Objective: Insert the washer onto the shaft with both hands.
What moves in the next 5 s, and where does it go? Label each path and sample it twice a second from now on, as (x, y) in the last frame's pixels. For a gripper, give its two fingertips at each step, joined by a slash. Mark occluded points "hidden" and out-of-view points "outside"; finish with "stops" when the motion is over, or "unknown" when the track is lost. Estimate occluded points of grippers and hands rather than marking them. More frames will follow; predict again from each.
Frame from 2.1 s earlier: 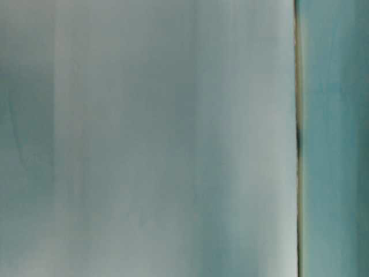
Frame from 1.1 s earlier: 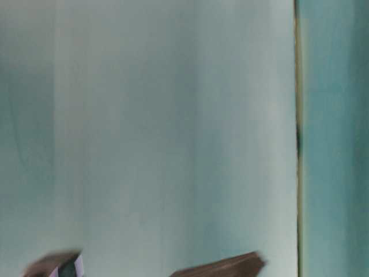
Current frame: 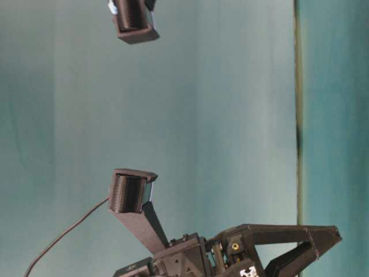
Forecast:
left gripper: (340, 235)/(336, 230) (367, 246)/(336, 231) outside outside outside outside outside outside outside outside outside

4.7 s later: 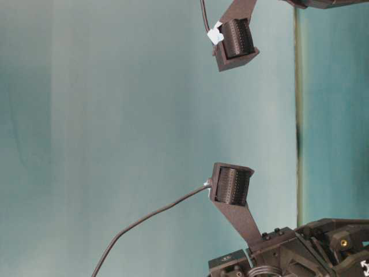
threaded steel shaft: hidden hidden (368, 26) (359, 36) (354, 47) (351, 59) (347, 64) (346, 67) (342, 74) (341, 79) (341, 80)
thick silver washer: hidden hidden (360, 229) (319, 196) (296, 168) (297, 148) (301, 130) (307, 121) (312, 120) (318, 114) (324, 103)
left gripper: outside outside (368, 227)/(362, 222) (326, 190)/(320, 187) (301, 161)/(296, 159) (301, 140)/(296, 138) (305, 121)/(300, 120) (312, 111)/(307, 111) (317, 110)/(313, 110) (323, 103)/(318, 104) (329, 92)/(324, 93)
right gripper: outside outside (368, 12)/(368, 10) (368, 23)/(366, 23) (368, 36)/(364, 35) (368, 48)/(363, 47) (366, 55)/(361, 53) (365, 58)/(360, 56) (362, 67)/(356, 64) (361, 71)/(356, 68) (361, 72)/(356, 69)

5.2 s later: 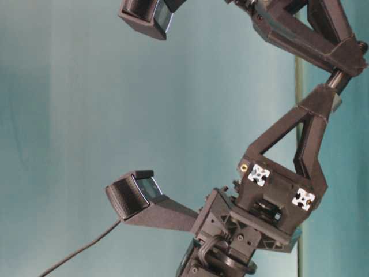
thick silver washer: (327, 99) (335, 94) (340, 84) (340, 83) (341, 82) (342, 82) (342, 82) (342, 82) (342, 82) (343, 82) (347, 79)
left gripper: (331, 87)/(326, 88) (339, 83)/(334, 83) (343, 74)/(338, 74) (339, 71)/(336, 74) (327, 71)/(327, 81) (324, 104)/(317, 107) (308, 184)/(301, 183) (310, 207)/(298, 204) stops

